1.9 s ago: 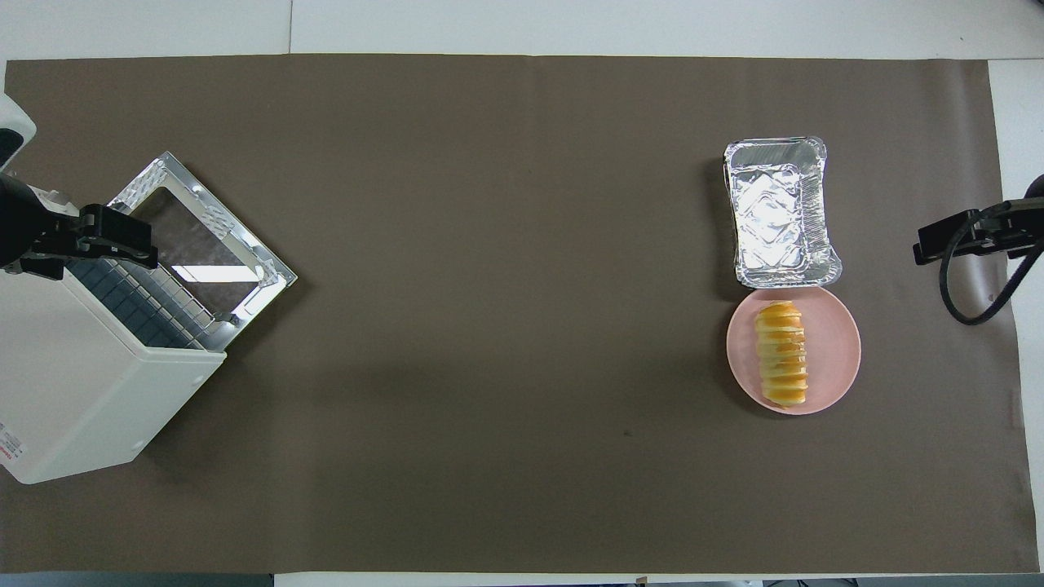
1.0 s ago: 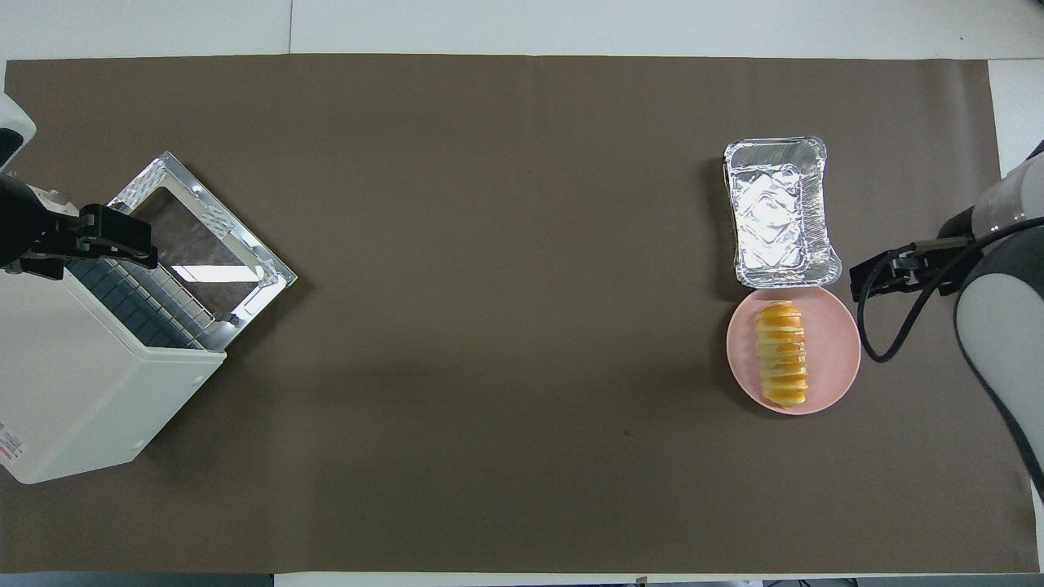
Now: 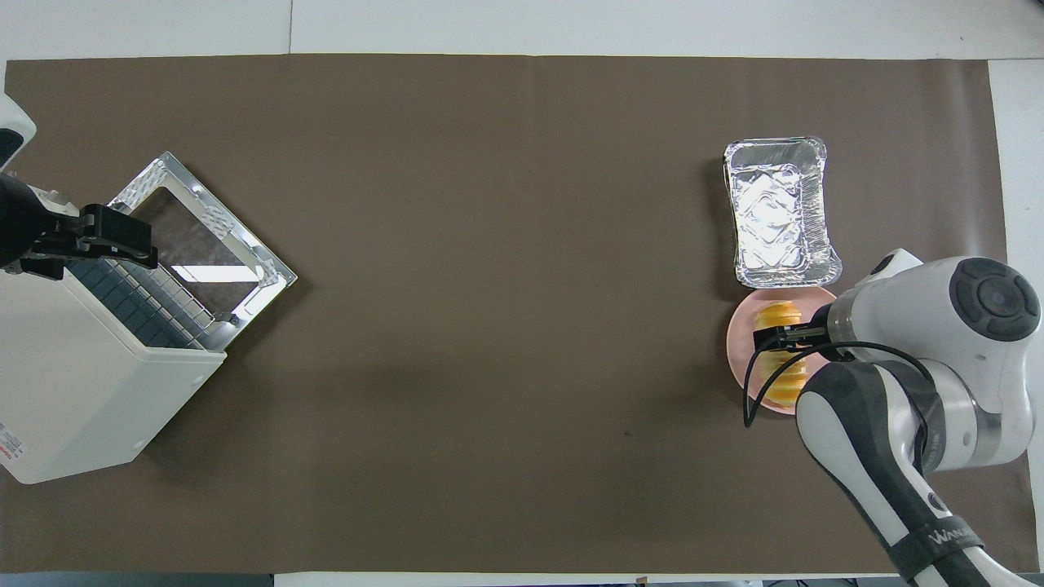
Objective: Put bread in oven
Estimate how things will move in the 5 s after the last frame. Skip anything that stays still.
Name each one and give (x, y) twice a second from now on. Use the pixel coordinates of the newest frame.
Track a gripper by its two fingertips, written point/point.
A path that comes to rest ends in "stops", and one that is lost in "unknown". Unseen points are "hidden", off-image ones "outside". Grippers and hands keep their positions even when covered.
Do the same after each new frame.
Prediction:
yellow ridged bread loaf: (781, 354) (782, 354) (785, 354) (799, 356) (820, 320) (834, 210) (798, 209) (781, 221) stops
robot's right gripper: (824, 343)/(763, 345) (812, 353)/(755, 352) (801, 353)/(779, 352) (809, 358)/(797, 357) (842, 284)/(824, 284) (844, 209)/(828, 209) (801, 213)/(786, 214) (802, 219)/(775, 220) (829, 211)/(772, 213) (875, 207)/(817, 210) (869, 219)/(813, 221)

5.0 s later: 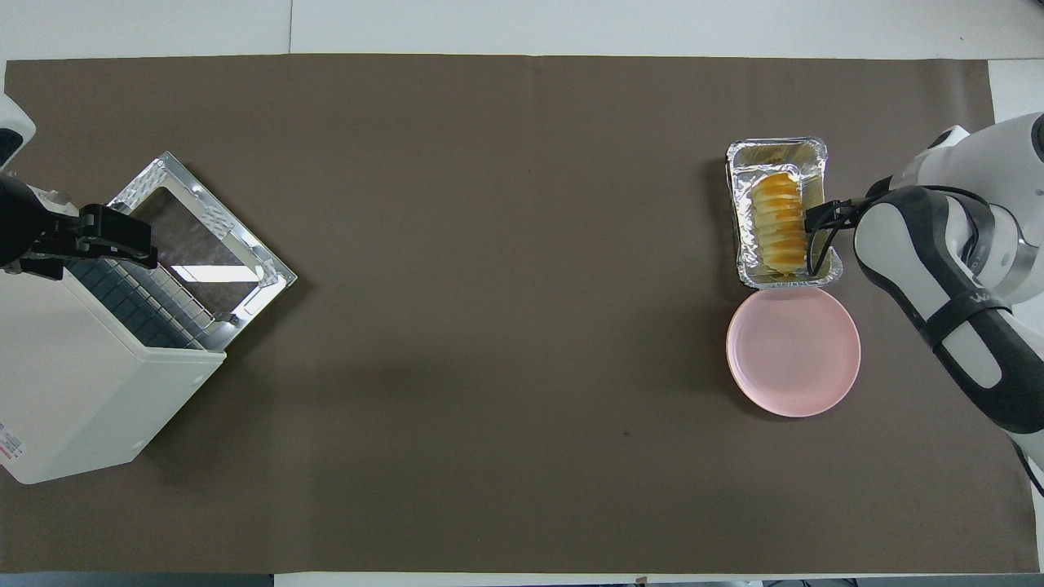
yellow ridged bread loaf: (778, 223) (779, 223) (789, 217) (742, 206) (627, 186) (528, 191) (494, 212) stops
aluminium foil tray: (783, 212) (784, 212) (793, 208) (741, 195) (621, 175) (519, 180) (484, 201) stops
robot's left gripper: (146, 256)/(56, 268) (146, 256)/(56, 268) (146, 256)/(56, 268) (146, 256)/(56, 268) (146, 256)/(56, 268) (146, 256)/(56, 268) (146, 256)/(56, 268) (146, 256)/(56, 268) (147, 256)/(58, 267) (179, 246)/(88, 256) (389, 192)/(312, 203)
robot's right gripper: (868, 221)/(812, 223) (845, 227)/(819, 228) (831, 220)/(830, 220) (791, 175)/(790, 175) (636, 184)/(635, 184) (547, 208)/(546, 208) (527, 220)/(521, 220) (558, 217)/(518, 215) (677, 173)/(611, 172) (889, 207)/(808, 207) (991, 233)/(904, 224)

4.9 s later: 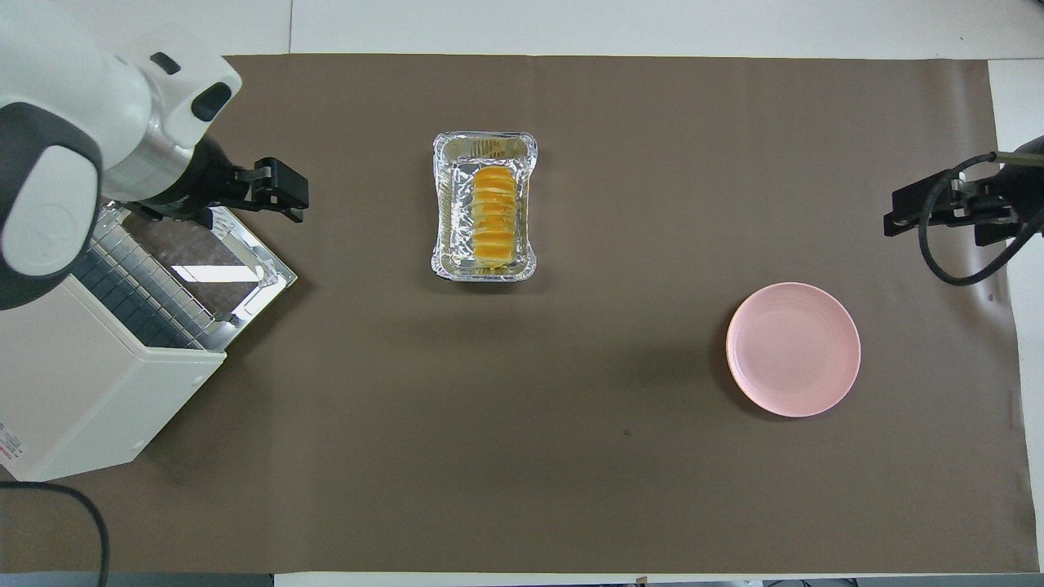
yellow ridged bread loaf: (494, 217) (494, 217) hidden (494, 217) (494, 217) (495, 217) (464, 212) (334, 196) (213, 196) (175, 216) (165, 241)
aluminium foil tray: (485, 207) (485, 207) (485, 207) (485, 207) (485, 208) (485, 210) (452, 208) (319, 194) (196, 197) (156, 219) (143, 245)
robot's left gripper: (342, 200)/(262, 209) (520, 187)/(454, 197) (552, 202)/(492, 210) (566, 215)/(510, 225) (563, 217)/(515, 229) (535, 223)/(531, 224) (492, 222)/(491, 222) (372, 178)/(371, 179) (246, 169)/(245, 170) (212, 194)/(211, 195) (202, 215)/(201, 216)

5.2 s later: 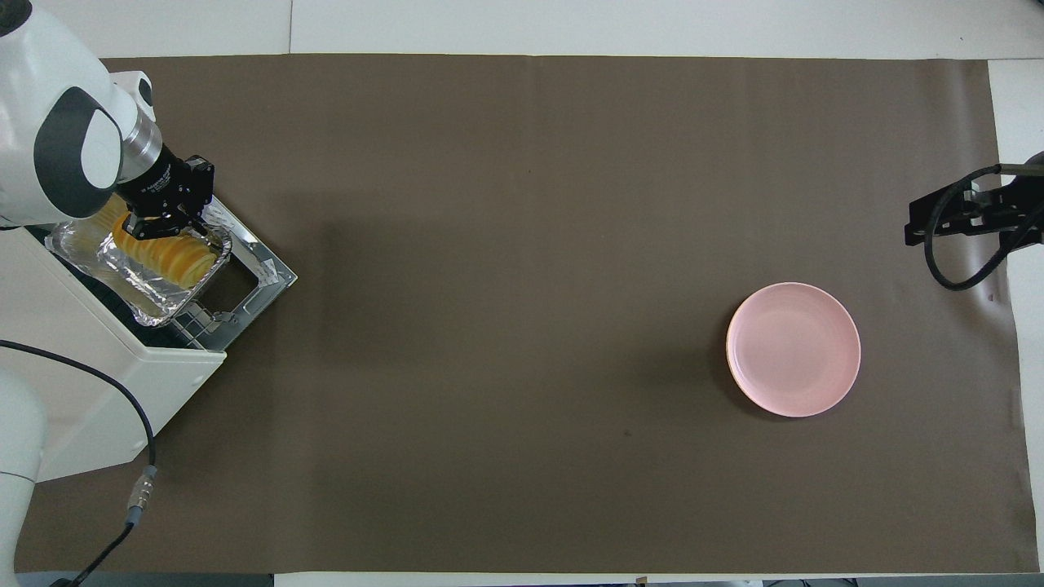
yellow ridged bread loaf: (162, 249) (141, 259) (122, 263) (111, 266) (113, 269) stops
aluminium foil tray: (139, 254) (120, 261) (102, 259) stops
robot's left gripper: (201, 227)/(200, 227) (179, 239)/(178, 240) (156, 240)/(155, 241) (148, 242)/(147, 243) (150, 250)/(149, 251) (151, 249)/(146, 253) (159, 227)/(114, 263) (161, 208)/(105, 252) (165, 198)/(98, 236) (123, 234)/(38, 258) (122, 295)/(35, 313)

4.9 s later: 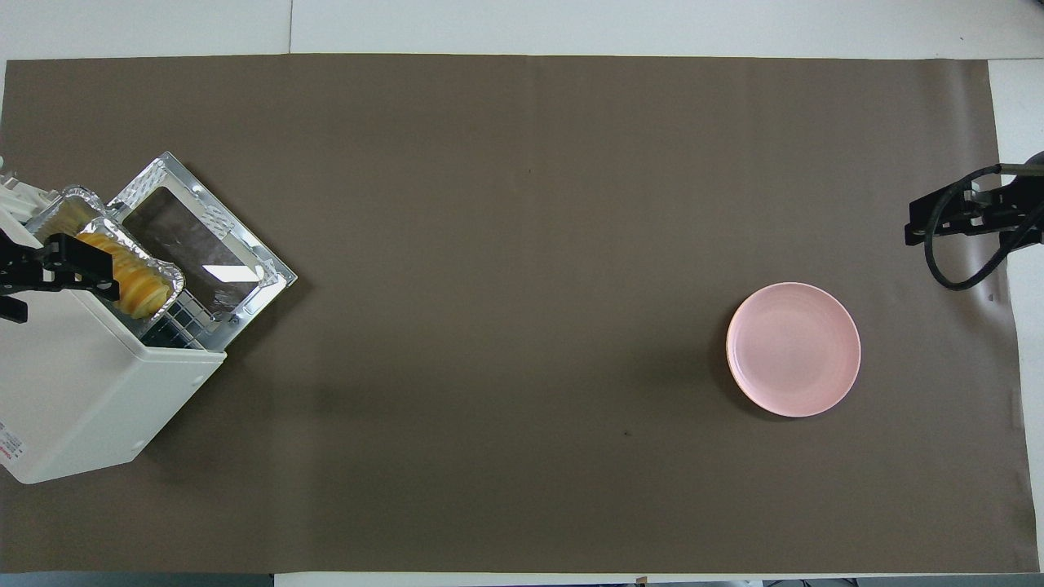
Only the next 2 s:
robot's left gripper: (105, 289)/(18, 310) (117, 286)/(31, 299) (137, 269)/(51, 275) (139, 261)/(54, 266) (137, 253)/(51, 257)

